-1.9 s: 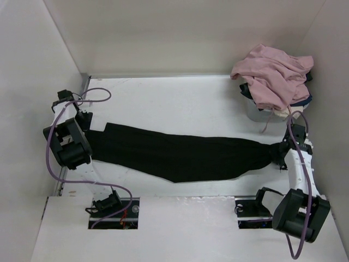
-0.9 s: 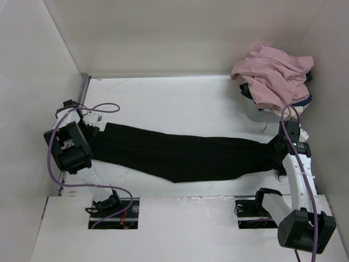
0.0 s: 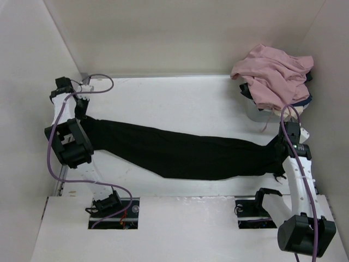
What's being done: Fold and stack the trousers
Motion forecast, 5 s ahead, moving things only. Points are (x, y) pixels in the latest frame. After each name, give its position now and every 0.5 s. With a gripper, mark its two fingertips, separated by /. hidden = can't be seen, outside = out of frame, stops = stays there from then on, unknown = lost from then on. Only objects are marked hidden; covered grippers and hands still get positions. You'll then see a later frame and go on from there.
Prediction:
black trousers: (177, 152) (177, 146) (177, 146) (177, 146) (177, 146) (175, 146) (171, 148) (170, 149) (170, 150) (173, 151) (177, 148)
robot's left gripper: (84, 120)/(85, 120) (84, 110)/(90, 111) (76, 101)/(87, 102) (90, 130)/(99, 130) (94, 129)/(97, 129) (91, 119)/(93, 119) (75, 130)/(77, 130) (75, 142)/(82, 142) (72, 111)/(82, 113) (83, 119)/(91, 121) (75, 113)/(86, 116)
robot's right gripper: (268, 150)/(275, 157) (266, 150)/(274, 156) (266, 149)/(274, 155) (263, 150)/(271, 156) (263, 150)/(271, 155) (264, 148)/(278, 155) (263, 146)/(277, 152) (259, 146)/(275, 153) (256, 160)/(274, 166) (259, 162)/(263, 163) (271, 148)/(271, 148)

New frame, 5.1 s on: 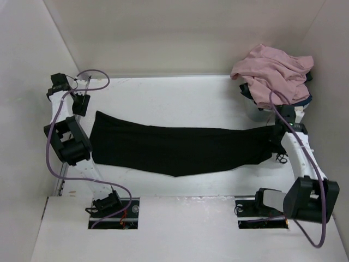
black trousers: (178, 147) (195, 148) (189, 148) (180, 148) (175, 148) (174, 148) (174, 148) (174, 148) (171, 145) (166, 144) (165, 144)
robot's left gripper: (73, 112)/(85, 115) (100, 121)/(109, 123) (116, 129)/(120, 130) (120, 133)/(122, 134) (119, 133)/(123, 133) (105, 123)/(114, 124) (165, 125)/(174, 137) (167, 141)/(169, 144) (149, 106)/(150, 108) (123, 136)/(126, 138) (117, 138)/(126, 143)
robot's right gripper: (279, 143)/(279, 143) (273, 114)/(273, 114) (212, 115)/(212, 115) (187, 125)/(187, 125) (163, 128)/(169, 125) (174, 137)/(183, 133) (227, 161)/(240, 167) (220, 161)/(231, 168) (220, 159)/(221, 159) (214, 158)/(218, 160) (213, 152)/(222, 157)

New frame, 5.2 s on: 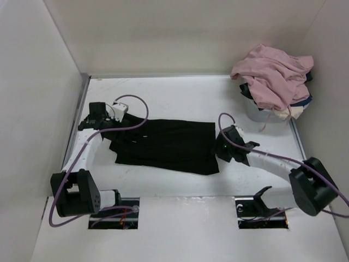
black trousers: (164, 144) (167, 144) (180, 143) (184, 143) (187, 142) (182, 141) (176, 140) (172, 139) (169, 138) stops
robot's left gripper: (112, 133)/(123, 138) (111, 132)/(123, 136) (128, 128)/(140, 132) (132, 134)/(143, 138) (137, 139)/(141, 141) (150, 138)/(153, 139) (153, 136)/(155, 137) (152, 137)/(155, 138) (133, 118)/(143, 118) (139, 136)/(151, 142) (135, 145)/(140, 148)
robot's right gripper: (210, 151)/(218, 156) (210, 153)/(210, 153) (230, 146)/(230, 146) (229, 154)/(238, 160) (231, 157)/(231, 157) (208, 119)/(208, 119) (167, 130)/(167, 130) (150, 140)/(158, 137) (170, 135)/(173, 134) (187, 147)/(192, 148) (192, 136)/(200, 140)

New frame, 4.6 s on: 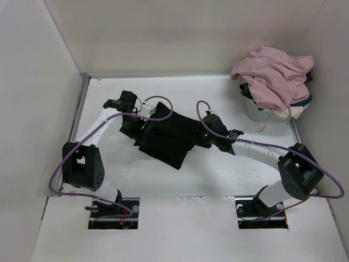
black trousers: (167, 135) (167, 135) (174, 128) (173, 125) (173, 125) (171, 124) stops
robot's left gripper: (134, 138)/(146, 145) (134, 145)/(140, 149) (140, 146)/(146, 151) (138, 119)/(145, 123) (152, 112)/(162, 116) (155, 114)/(157, 115) (147, 101)/(149, 101) (154, 108)/(163, 109) (160, 113)/(161, 113) (154, 104)/(155, 104) (149, 109)/(155, 109)
robot's right gripper: (188, 140)/(195, 142) (191, 135)/(198, 138) (197, 119)/(198, 120) (195, 109)/(204, 113) (190, 138)/(200, 141) (191, 143)/(191, 143) (196, 150)/(196, 150) (194, 149)/(194, 149) (195, 151)/(195, 151) (195, 150)/(195, 150) (194, 153)/(197, 153)

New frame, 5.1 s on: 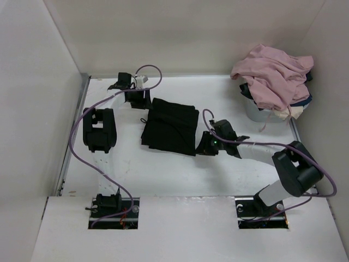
robot's left gripper: (146, 108)/(153, 108) (121, 93)/(138, 94) (89, 123)/(106, 117) (113, 139)/(129, 138) (132, 138)/(146, 141) (142, 142)/(155, 146) (147, 145)/(161, 149) (141, 141)/(153, 143) (147, 139)/(152, 139) (155, 145)/(158, 145) (146, 143)/(157, 143)
robot's right gripper: (194, 152)/(198, 153) (217, 129)/(232, 133) (242, 131)/(258, 138) (215, 128)/(229, 131) (202, 121)/(213, 122) (200, 114)/(210, 114) (195, 102)/(206, 102) (193, 108)/(200, 110) (191, 117)/(192, 118) (193, 113)/(193, 113) (189, 105)/(202, 111)

